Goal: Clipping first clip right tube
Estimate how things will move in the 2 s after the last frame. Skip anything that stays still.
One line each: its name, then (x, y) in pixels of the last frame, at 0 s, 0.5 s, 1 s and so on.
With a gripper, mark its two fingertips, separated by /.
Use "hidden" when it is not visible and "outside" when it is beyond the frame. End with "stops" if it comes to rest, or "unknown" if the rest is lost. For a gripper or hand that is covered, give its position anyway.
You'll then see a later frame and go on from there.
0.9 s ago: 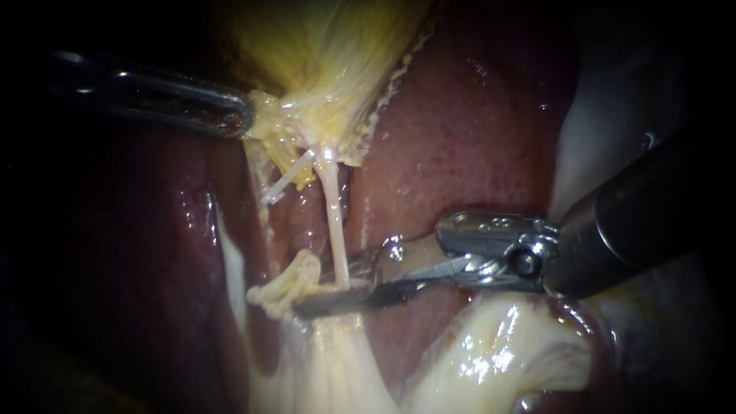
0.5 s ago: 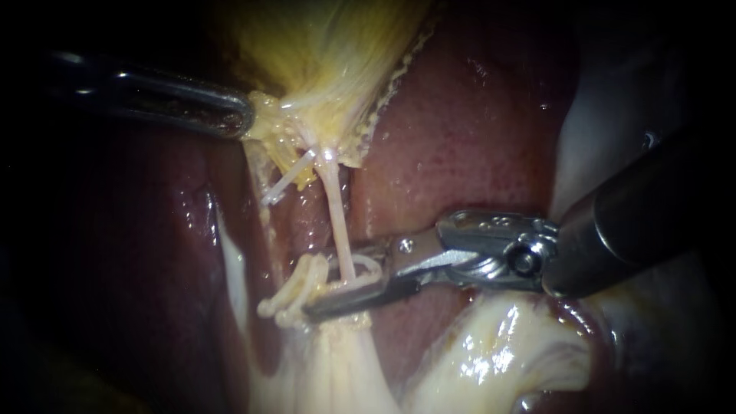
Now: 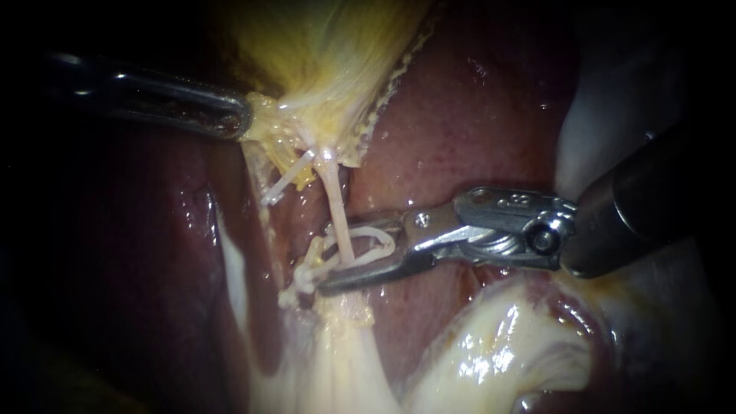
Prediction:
white surgical clip: (354, 251) (353, 253) (358, 277) (358, 304) (343, 310)
clipped tube stump: (304, 278) (301, 289) (302, 299) (302, 303) (302, 308)
right gripper: (320, 287)/(322, 239) (320, 296)/(320, 242) (327, 323)/(321, 267) (328, 348)/(318, 299) (305, 342)/(299, 315)

